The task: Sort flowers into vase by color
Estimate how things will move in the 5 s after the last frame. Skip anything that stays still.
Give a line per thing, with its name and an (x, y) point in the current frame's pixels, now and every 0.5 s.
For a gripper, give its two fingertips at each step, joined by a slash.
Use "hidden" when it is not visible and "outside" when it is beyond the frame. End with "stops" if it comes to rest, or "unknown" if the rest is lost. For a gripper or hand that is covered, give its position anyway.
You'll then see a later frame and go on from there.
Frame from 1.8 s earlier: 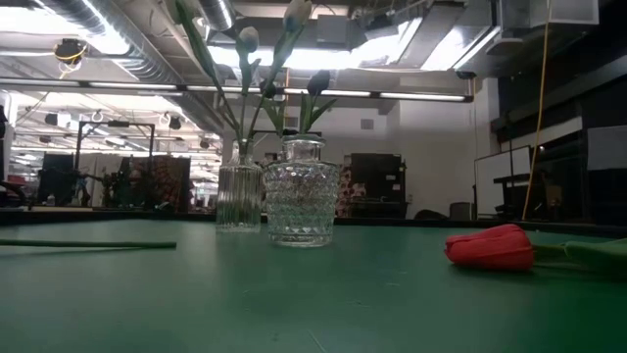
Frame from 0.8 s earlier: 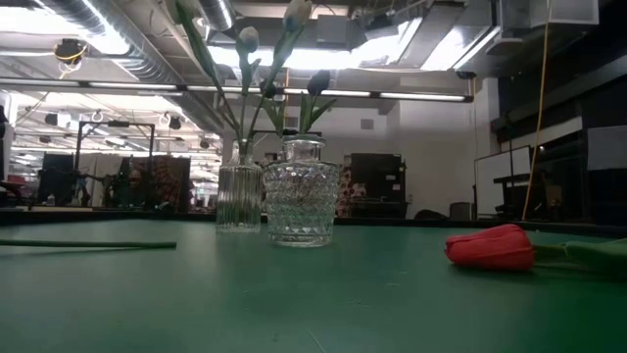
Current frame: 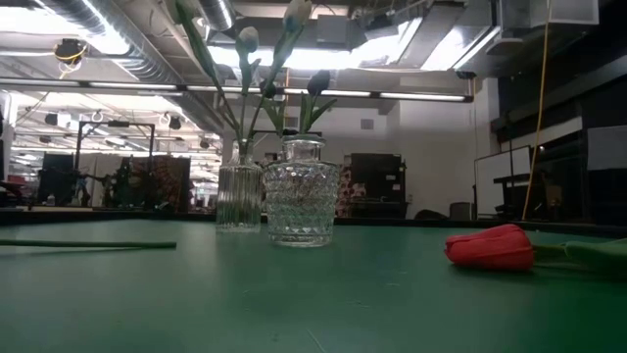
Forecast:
long-stemmed tulip with broad leaf: hidden hidden hidden hidden hidden hidden hidden (326, 16) (330, 24) (333, 35) (332, 48)
diamond-patterned glass vase: (302, 194) (302, 194) (302, 194) (302, 194) (302, 194) (302, 194) (302, 194) (302, 194) (302, 194) (306, 194) (315, 195)
robot's right gripper: outside outside outside outside outside outside outside outside (319, 17)/(319, 17) (317, 30)/(317, 30) (318, 47)/(318, 48)

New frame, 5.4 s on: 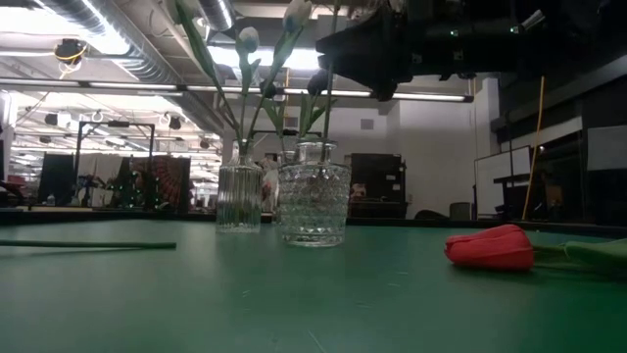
red tulip with green leaves: (558, 251) (558, 251) (558, 251) (558, 251) (558, 251) (558, 251) (558, 251) (555, 251) (534, 232) (503, 183) (488, 132)
long-stemmed tulip with broad leaf: (331, 51) (332, 64) (349, 79) stops
robot's right gripper: (317, 44)/(318, 58) (318, 36)/(317, 60) (328, 46)/(318, 81) (407, 46)/(375, 95) (530, 71)/(496, 113) outside/(582, 117) outside/(618, 212) outside outside (526, 167)/(526, 167) (470, 51)/(470, 52)

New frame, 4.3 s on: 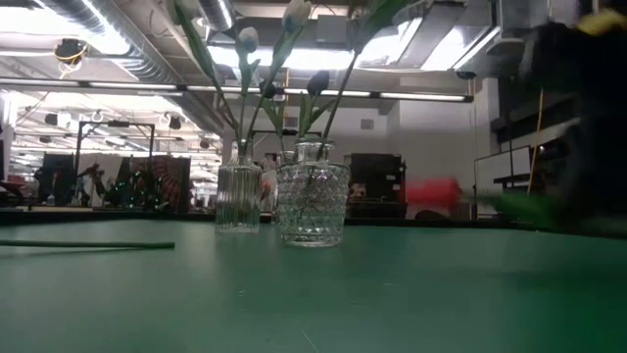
red tulip with green leaves: (509, 204) (494, 152) (478, 101) (426, 47) (386, 24) (362, 22) (346, 21) (334, 29) (325, 42) (319, 55) (314, 68)
robot's right gripper: (593, 232)/(591, 232) (486, 95)/(486, 95) (459, 48)/(459, 48) (402, 14)/(402, 14) outside outside outside outside outside (314, 2)/(312, 9) (313, 4)/(307, 24)

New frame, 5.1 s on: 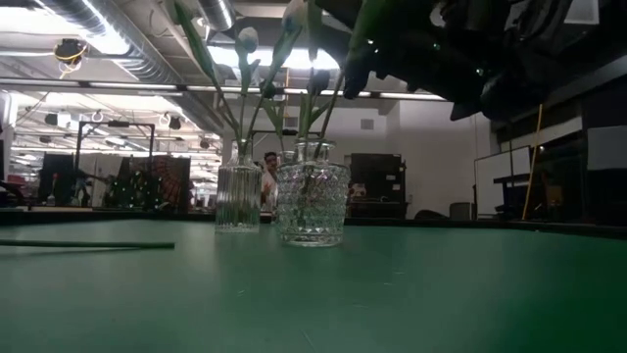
red tulip with green leaves: (312, 71) (324, 83) (331, 93) stops
tulip with slender green leaves: (216, 83) (216, 83) (199, 76) (174, 64) hidden hidden hidden hidden hidden hidden hidden
robot's right gripper: outside/(307, 22) outside/(329, 19) (382, 16)/(364, 36) (392, 10)/(374, 30) (389, 17)/(372, 38) (388, 18)/(371, 38) (388, 18)/(371, 38) (386, 19)/(370, 39) (386, 22)/(370, 43) stops

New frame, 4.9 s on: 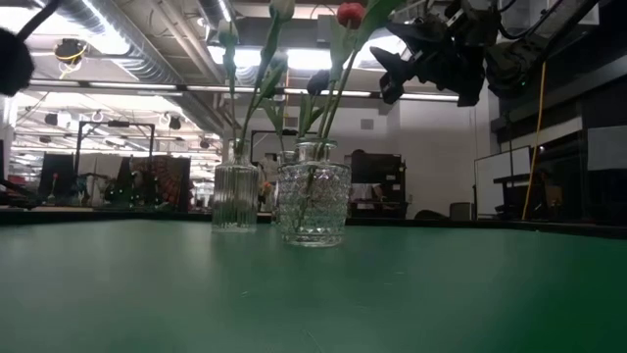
robot's right gripper: (387, 23)/(371, 44) outside/(376, 18) outside outside outside outside outside outside outside outside outside

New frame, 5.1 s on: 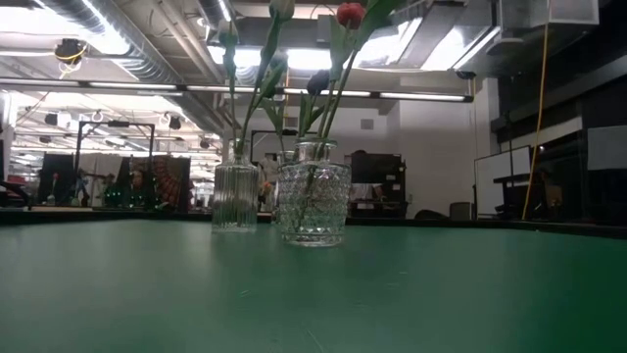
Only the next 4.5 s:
long-stemmed tulip with broad leaf: (344, 80) (344, 80) (344, 80) (343, 80) (340, 80) (339, 80) (337, 80) (334, 80) stops
tulip with long green stem: hidden hidden hidden hidden (389, 14) (383, 24) (376, 34) (341, 36) (334, 45) (331, 59)
robot's right gripper: outside outside outside outside outside outside outside outside outside (314, 17)/(314, 17)

